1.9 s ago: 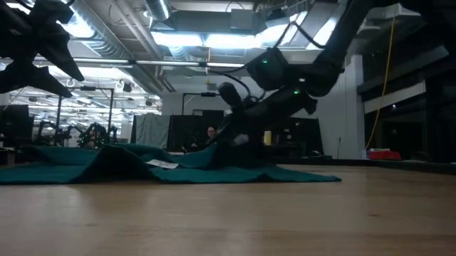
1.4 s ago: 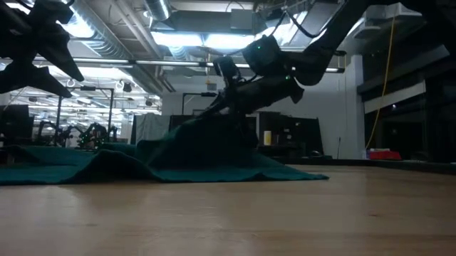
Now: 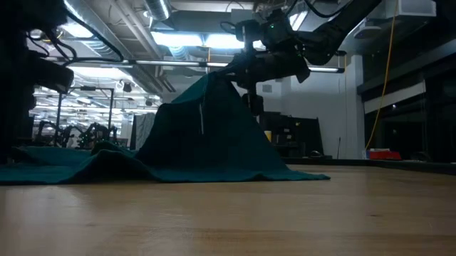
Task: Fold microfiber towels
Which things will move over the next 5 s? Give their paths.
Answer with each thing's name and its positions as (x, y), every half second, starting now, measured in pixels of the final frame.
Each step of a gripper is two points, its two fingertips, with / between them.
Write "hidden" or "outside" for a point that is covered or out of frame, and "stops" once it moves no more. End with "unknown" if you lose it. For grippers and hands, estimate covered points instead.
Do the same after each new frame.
teal microfiber towel: (182, 144) (182, 144) (183, 141) (184, 137) stops
robot's left gripper: (2, 148)/outside (19, 124)/(9, 124) (24, 126)/(8, 130) (9, 143)/outside outside (5, 137)/outside (19, 150)/(7, 158) (4, 156)/(4, 157) (21, 137)/(21, 137) (24, 140)/(23, 140) (29, 143)/(26, 145)
robot's right gripper: (213, 75)/(213, 75) (214, 72)/(214, 72) (212, 65)/(212, 65) (211, 56)/(211, 56) (213, 55)/(213, 55) (213, 53)/(213, 53) (213, 50)/(213, 50) (214, 50)/(214, 50) (214, 45)/(214, 45) (217, 42)/(217, 42) (218, 41)/(218, 41)

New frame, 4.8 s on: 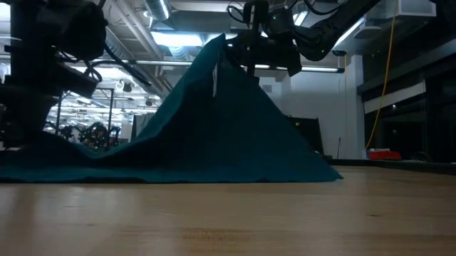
teal microfiber towel: (184, 135) (186, 135) (186, 133) (181, 134) (171, 137) (157, 135) (125, 129) (119, 143) (114, 157) (113, 166) (119, 169)
robot's left gripper: (32, 140)/(32, 140) (37, 142)/(33, 145) (26, 146)/(26, 146) (53, 101)/(53, 101) (65, 55)/(65, 55) (58, 37)/(58, 37) (1, 7)/(1, 7) outside outside outside (94, 12)/(99, 1)
robot's right gripper: (217, 42)/(217, 42) (219, 41)/(219, 41) (220, 40)/(220, 40) (228, 10)/(228, 10) (243, 46)/(243, 47) (247, 45)/(246, 63) (250, 38)/(251, 65) (316, 70)/(333, 97) (306, 80)/(318, 102) (302, 76)/(312, 100) (305, 93)/(313, 114)

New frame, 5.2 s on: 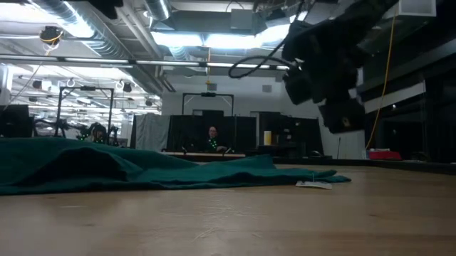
teal microfiber towel: (121, 170) (121, 170) (121, 170) (121, 170) (121, 170) (121, 170) (122, 170) (124, 169) (140, 168) (141, 172) (135, 175)
robot's left gripper: (116, 21)/(121, 11) (103, 49)/(104, 42) (90, 65)/(89, 58) (92, 75)/(93, 67) (95, 74)/(95, 65) (91, 73)/(90, 64) (90, 73)/(89, 63) (91, 73)/(89, 64) (93, 73)/(93, 64) stops
robot's right gripper: (319, 101)/(329, 124) (330, 133)/(345, 153) (317, 144)/(334, 162) (319, 155)/(334, 170) (318, 154)/(329, 166) (326, 169)/(343, 184) (325, 173)/(325, 174) (324, 154)/(324, 154) (342, 123)/(342, 123) (378, 145)/(379, 145) (321, 75)/(335, 100)

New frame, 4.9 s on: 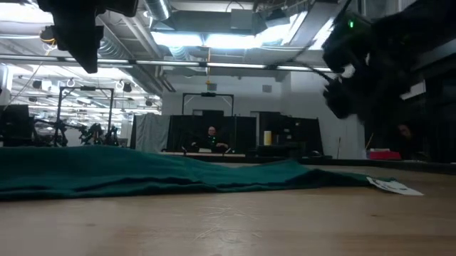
teal microfiber towel: (135, 175) (135, 175) (135, 175) (135, 175) (135, 175) (131, 174) (115, 171) (103, 171) (103, 175) (125, 183) (125, 183)
robot's left gripper: (93, 73)/(93, 65) (55, 72)/(57, 62) outside outside outside outside outside outside outside (57, 9)/outside (76, 111)/(84, 105)
robot's right gripper: (359, 116)/(373, 134) (271, 22)/(280, 52) (276, 19)/(280, 42) (280, 12)/(284, 40) (280, 4)/(283, 29) (280, 6)/(283, 27) (278, 1)/(280, 21) outside/(279, 18) outside/(291, 10) (265, 3)/(268, 21) (219, 62)/(219, 62)

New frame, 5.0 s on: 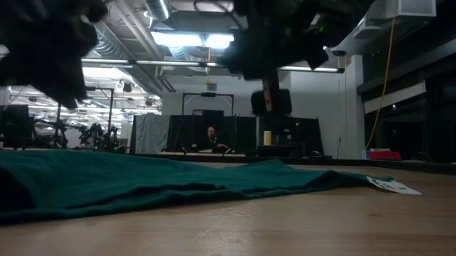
teal microfiber towel: (125, 183) (125, 183) (125, 183) (125, 184) (157, 178) (154, 180) (154, 180) (154, 180) (149, 182) (133, 190) (125, 195)
robot's left gripper: (76, 111)/(84, 105) (86, 164)/(90, 161) (72, 184)/(75, 183) (62, 188)/(63, 187) (63, 188)/(63, 188) (72, 175)/(72, 175) (134, 66)/(136, 58) (171, 63)/(173, 55) (150, 123)/(152, 116) (119, 141)/(120, 133) (108, 144)/(110, 137)
robot's right gripper: (219, 62)/(219, 62) (223, 95)/(223, 95) (300, 168)/(300, 168) (345, 182)/(345, 182) (330, 104)/(330, 104) (295, 82)/(295, 82) (284, 119)/(284, 119) (274, 136)/(274, 136) (280, 161)/(280, 161) (281, 171)/(281, 171) (265, 143)/(266, 145)

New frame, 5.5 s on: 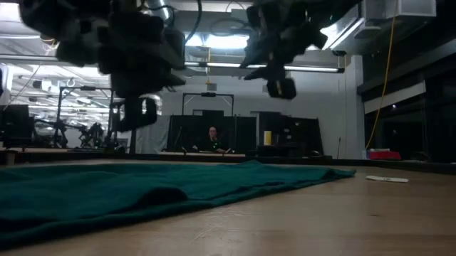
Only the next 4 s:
teal microfiber towel: (125, 194) (125, 194) (125, 194) (125, 194) (125, 194) (182, 191) (194, 174) stops
robot's left gripper: (177, 83)/(177, 71) (190, 113)/(192, 108) (215, 108)/(217, 100) (215, 122)/(216, 115) (204, 123)/(206, 117) (206, 121)/(207, 115) (209, 116)/(210, 110) (183, 131)/(184, 126) (187, 133)/(188, 130)
robot's right gripper: (243, 66)/(247, 77) (294, 98)/(301, 104) (297, 99)/(312, 109) (270, 93)/(280, 101) (234, 174)/(234, 174) (257, 183)/(257, 183) (234, 157)/(234, 158) (219, 136)/(220, 137) (249, 180)/(249, 180)

